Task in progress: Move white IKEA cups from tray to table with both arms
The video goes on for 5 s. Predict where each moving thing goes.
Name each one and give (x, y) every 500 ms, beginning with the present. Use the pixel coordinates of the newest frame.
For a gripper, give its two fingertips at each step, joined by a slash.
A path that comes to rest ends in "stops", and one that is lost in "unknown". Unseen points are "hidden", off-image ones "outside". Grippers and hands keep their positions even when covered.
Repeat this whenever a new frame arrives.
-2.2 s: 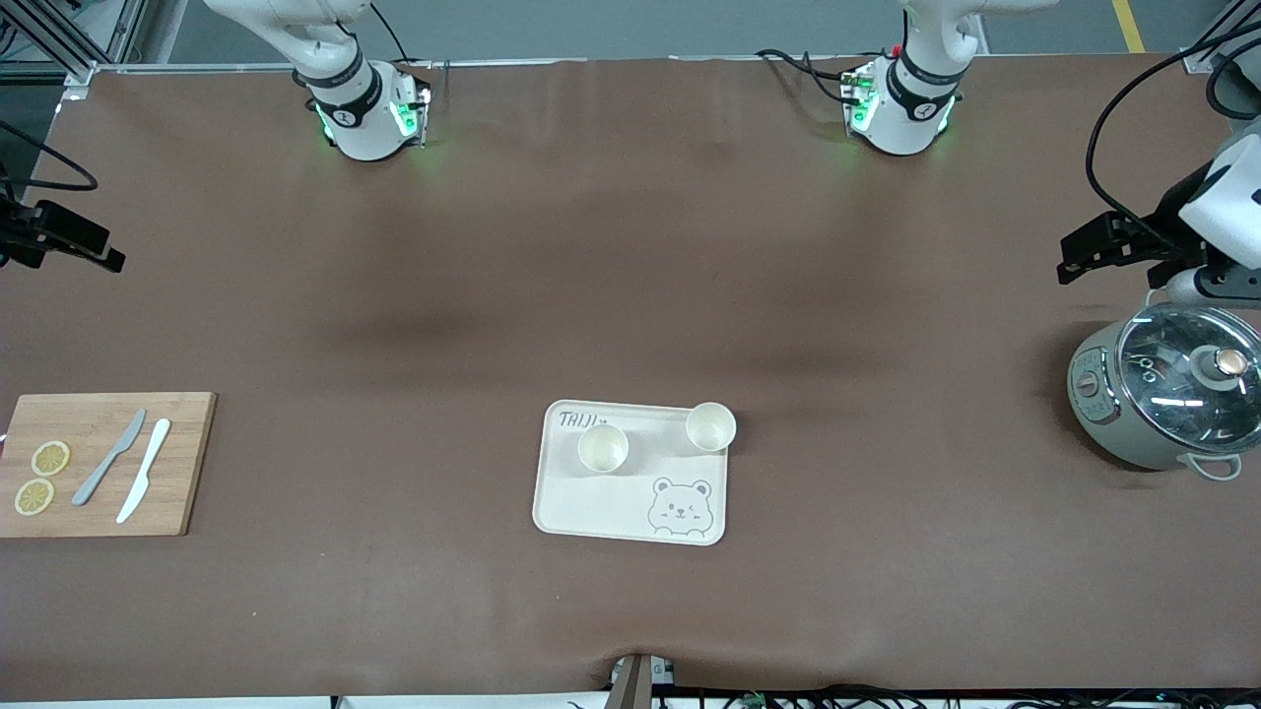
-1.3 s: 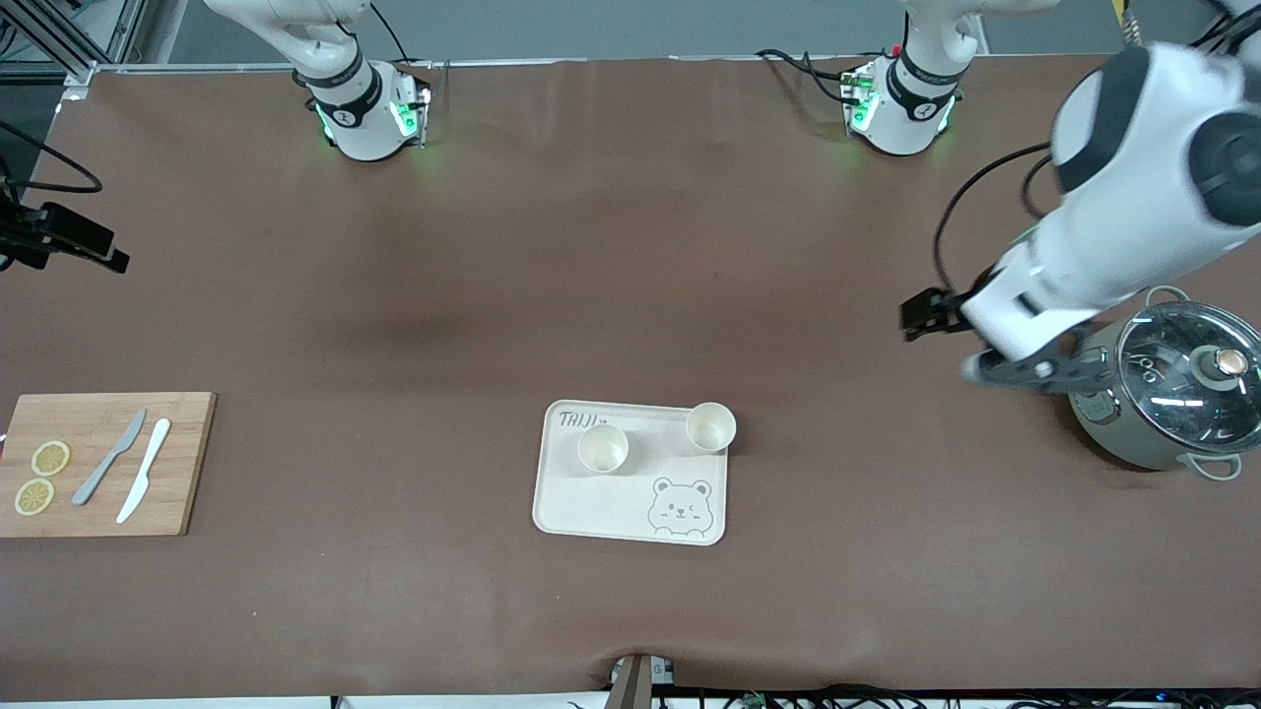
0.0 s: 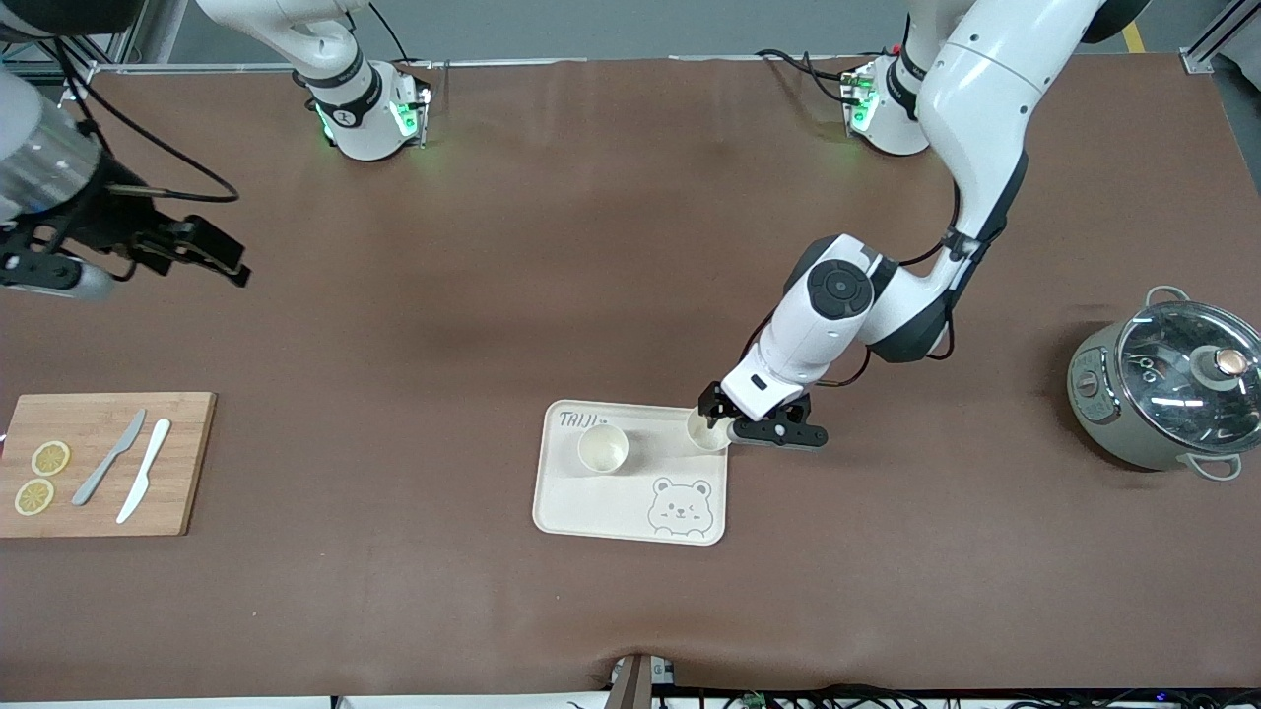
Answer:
white cup: (709, 427) (709, 427) (709, 427) (712, 430) (717, 435) (759, 403) (805, 373) (844, 368) (883, 363) (914, 360) (914, 366)
white cup: (603, 449) (603, 449) (603, 449) (603, 449) (603, 449) (603, 449) (602, 449) (600, 447) (599, 445) (587, 443) (535, 445)
robot's left gripper: (711, 423)/(765, 429) (706, 430)/(759, 437) (705, 436)/(756, 443) (716, 441)/(734, 441) (730, 440)/(731, 440) (757, 419)/(759, 418) (848, 372)/(851, 372) (907, 371)/(909, 371) (929, 367)/(931, 367) (932, 371)/(934, 371) (930, 381)/(932, 381)
robot's right gripper: (174, 269)/(246, 279) (288, 306)/(351, 320) (460, 378)/(518, 398) (506, 415)/(560, 435) (536, 426)/(588, 443) (554, 427)/(604, 444) (560, 428)/(608, 444) (566, 433)/(604, 445) (584, 441)/(586, 442) (582, 444)/(584, 445) (528, 450)/(530, 450)

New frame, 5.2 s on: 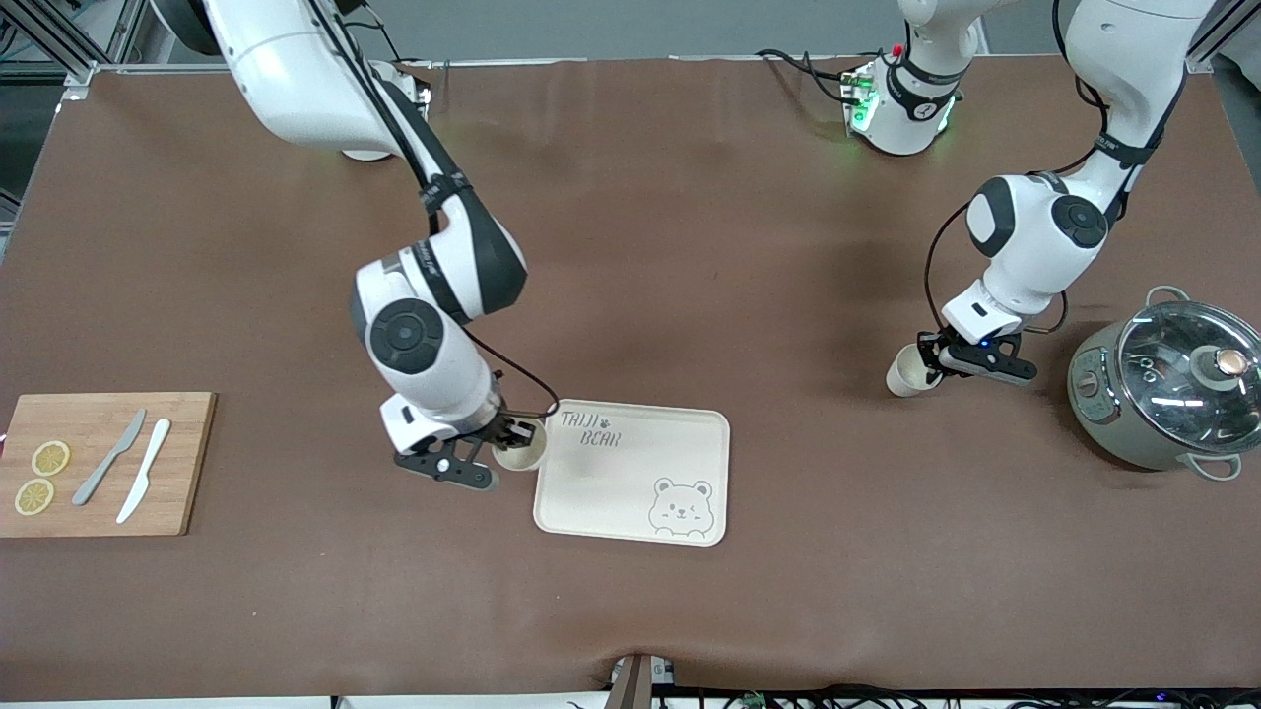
white cup: (518, 445) (422, 427) (392, 424) (336, 425) stops
robot's left gripper: (930, 381)/(932, 381) (920, 377)/(948, 385) (925, 367)/(979, 381) (990, 312)/(1059, 322) (966, 321)/(1038, 328) (989, 308)/(1067, 314) (997, 291)/(1078, 299) (993, 300)/(1075, 309) (999, 302)/(1081, 312) (991, 309)/(1075, 321) (995, 310)/(1081, 324)
robot's right gripper: (502, 443)/(504, 443) (399, 427)/(401, 427) (374, 427)/(376, 427) (320, 433)/(322, 433) (313, 436)/(315, 436) (322, 439)/(323, 438) (315, 441)/(330, 437) (294, 444)/(342, 432) (279, 443)/(329, 428) (178, 417)/(242, 400) (77, 351)/(152, 343)

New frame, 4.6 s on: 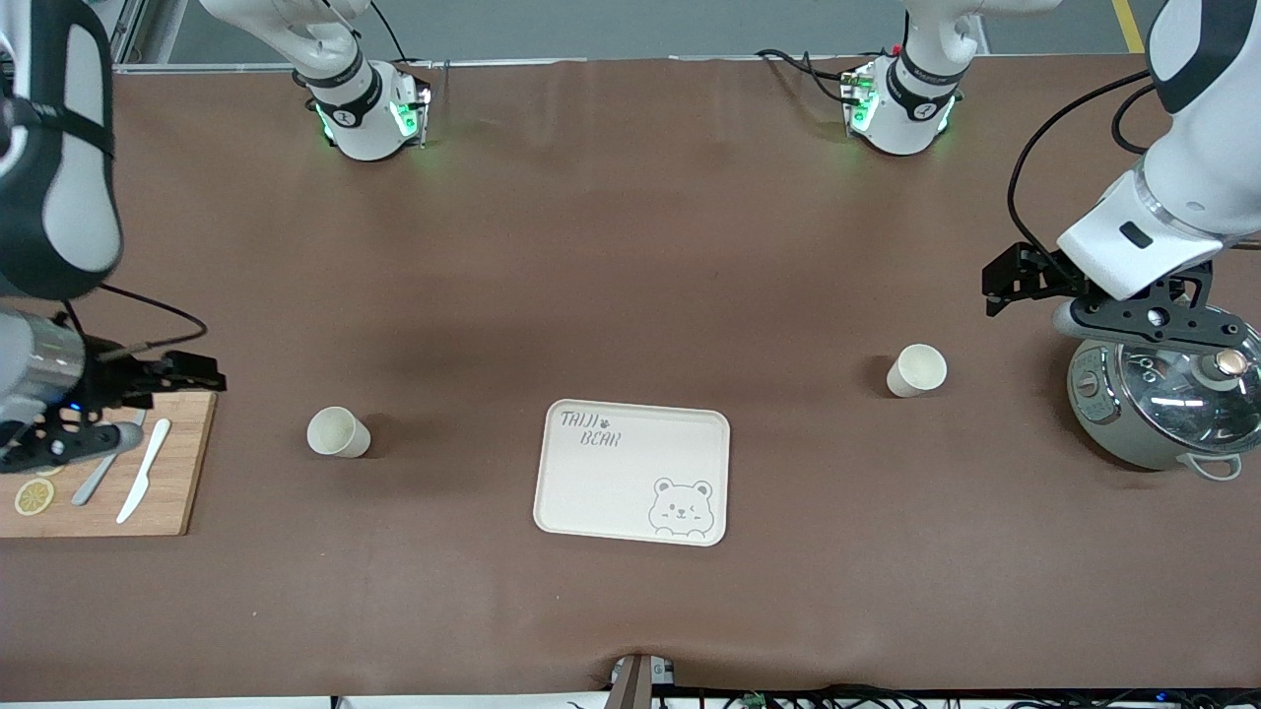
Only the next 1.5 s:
robot's right gripper: (156, 402)/(223, 385) (71, 348)/(147, 342) (83, 360)/(157, 356) (88, 361)/(161, 358)

